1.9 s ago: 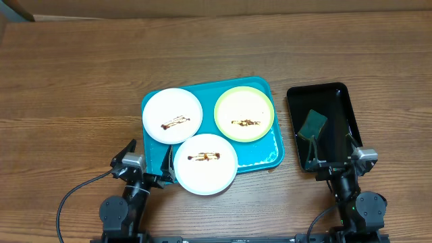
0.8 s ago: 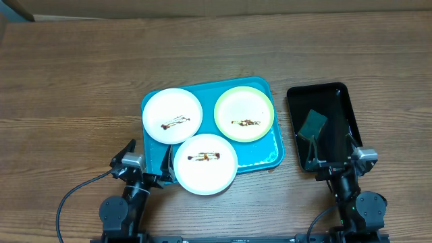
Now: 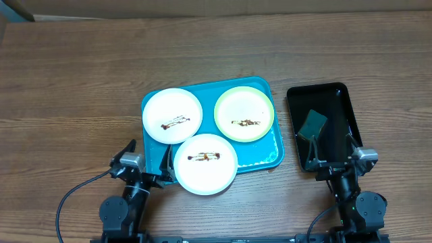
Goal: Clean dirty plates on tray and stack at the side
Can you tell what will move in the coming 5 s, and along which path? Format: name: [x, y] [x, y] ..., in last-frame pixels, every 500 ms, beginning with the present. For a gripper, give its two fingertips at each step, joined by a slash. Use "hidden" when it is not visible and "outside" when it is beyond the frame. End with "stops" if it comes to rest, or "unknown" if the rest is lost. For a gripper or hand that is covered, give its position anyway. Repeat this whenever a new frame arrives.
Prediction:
robot's left gripper: [136, 141]/[169, 145] [136, 149]/[167, 148] [133, 154]/[166, 146] [150, 151]/[174, 146] [161, 175]/[186, 171] [174, 175]/[181, 174] [175, 178]/[179, 177] [180, 169]/[180, 169] [176, 169]/[177, 169] stops
robot's right gripper: [312, 139]/[346, 136] [315, 140]/[348, 142] [315, 139]/[349, 147] [310, 130]/[344, 139] [310, 129]/[344, 138] [310, 129]/[344, 138] [310, 129]/[344, 138] [311, 130]/[343, 138] [308, 127]/[329, 131] [306, 122]/[321, 128] [313, 134]/[314, 134]

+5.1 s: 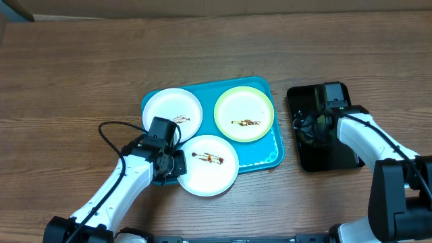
green and yellow sponge: [311, 128] [315, 132] [320, 137] [308, 130] [311, 122] [312, 121] [316, 120] [306, 123] [301, 122] [295, 121] [292, 120]
black water tray: [325, 127] [325, 127] [325, 127] [325, 127] [325, 127] [325, 127] [325, 127] [325, 127] [321, 127] [318, 127] [315, 127]
robot's right gripper: [313, 134]/[314, 135] [320, 137]/[320, 137] [322, 142]/[323, 142] [308, 134]/[308, 134] [312, 125]/[313, 125] [313, 125]/[314, 125] [318, 125]/[319, 125] [308, 127]/[308, 127] [300, 129]/[301, 129] [292, 125]/[292, 125] [287, 125]/[289, 126]

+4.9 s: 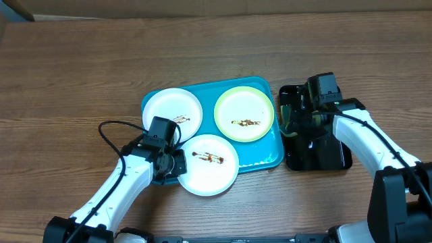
white plate: [207, 165] [207, 165] [207, 164] [207, 164] [207, 164] [208, 166] [208, 167] [209, 166] [208, 166] [197, 155] [182, 140]
green and yellow sponge: [290, 121] [298, 117] [236, 126] [202, 147] [196, 152] [199, 158] [213, 157] [225, 152] [235, 136] [270, 120] [311, 113]
robot's left gripper: [177, 169]/[177, 169] [177, 168]/[177, 168] [177, 167]/[177, 167] [177, 167]/[177, 167] [177, 167]/[177, 167] [177, 168]/[177, 168] [178, 171]/[178, 171] [178, 170]/[178, 170] [177, 170]/[177, 170] [166, 153]/[166, 153] [157, 133]/[157, 133]
robot's right gripper: [288, 125]/[288, 125] [297, 122]/[298, 122] [234, 130]/[235, 130] [203, 151]/[203, 151] [197, 155]/[197, 155] [199, 164]/[199, 164] [218, 161]/[218, 161] [232, 154]/[232, 154] [236, 139]/[236, 139] [286, 120]/[286, 120] [312, 119]/[312, 119]

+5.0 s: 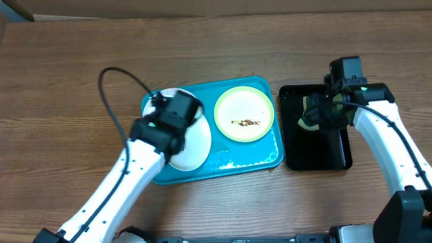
white plate: [182, 140] [190, 115] [188, 112] [184, 115] [142, 109] [125, 114] [108, 119] [101, 122] stops
green and yellow sponge: [311, 113] [308, 117] [307, 117] [307, 117] [307, 117] [308, 117] [308, 117] [306, 120] [303, 124] [299, 128] [300, 130]
robot's left gripper: [157, 133]/[157, 133] [167, 118]/[167, 118] [166, 117]/[166, 117] [163, 121]/[164, 121] [112, 121]/[112, 121] [75, 139]/[75, 139] [74, 142]/[85, 124] [125, 128]/[144, 114] [150, 133]/[171, 126] stops
robot's right gripper: [312, 119]/[312, 119] [309, 121]/[309, 121] [308, 121]/[308, 121] [308, 121]/[308, 121] [308, 121]/[308, 121] [308, 122]/[309, 122] [308, 122]/[309, 122] [311, 115]/[311, 115] [300, 135]/[300, 135] [302, 135]/[302, 135] [304, 138]/[304, 138]

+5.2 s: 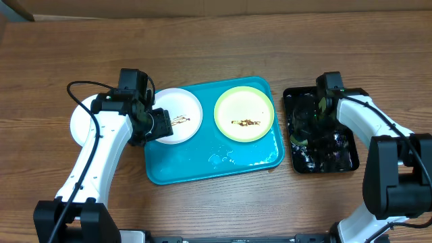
pinkish white plate: [172, 116] [172, 116] [172, 116] [172, 116] [175, 119] [183, 126] [189, 135] [191, 143] [190, 148] stops
green and yellow sponge: [300, 130] [301, 115] [306, 120] [309, 124] [309, 125] [309, 125] [300, 123] [256, 123] [200, 136] [185, 154] [186, 158]
robot's left gripper: [149, 136]/[170, 130] [150, 139]/[169, 131] [145, 101]/[171, 100] [151, 93]/[175, 96] [150, 101]/[171, 103] [157, 121]/[167, 122] [162, 139]/[162, 139] [163, 152]/[163, 152] [162, 156]/[162, 156] stops
robot's right gripper: [301, 135]/[301, 135] [303, 119]/[303, 119] [310, 126]/[310, 126] [310, 128]/[310, 128] [310, 129]/[310, 129] [310, 129]/[310, 129] [309, 129]/[310, 129] [251, 126]/[251, 126] [197, 141]/[197, 141] [186, 160]/[186, 160] [188, 163]/[188, 163]

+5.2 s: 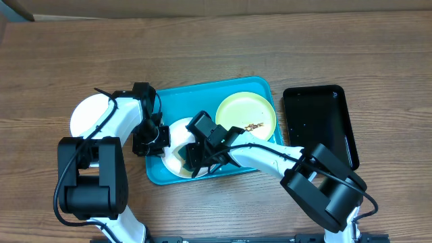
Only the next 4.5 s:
pinkish white plate: [190, 148] [190, 148] [193, 148] [193, 148] [184, 136] [174, 126] [178, 107] [172, 105] [144, 109] [108, 116]
green and yellow sponge: [187, 160] [205, 139] [215, 138] [226, 132] [282, 119] [307, 117] [311, 124] stops
robot's left gripper: [162, 157]/[162, 157] [162, 157]/[163, 157] [164, 157]/[164, 157] [164, 157]/[164, 157] [158, 147]/[158, 147] [142, 124]/[142, 124] [155, 109]/[155, 109] [152, 106]/[153, 106] [105, 116]/[105, 116] [73, 131]/[74, 130]
robot's right gripper: [193, 161]/[193, 161] [207, 143]/[207, 143] [220, 143]/[220, 143] [226, 133]/[226, 133] [287, 119]/[287, 119] [319, 118]/[319, 118] [312, 128]/[313, 128] stops

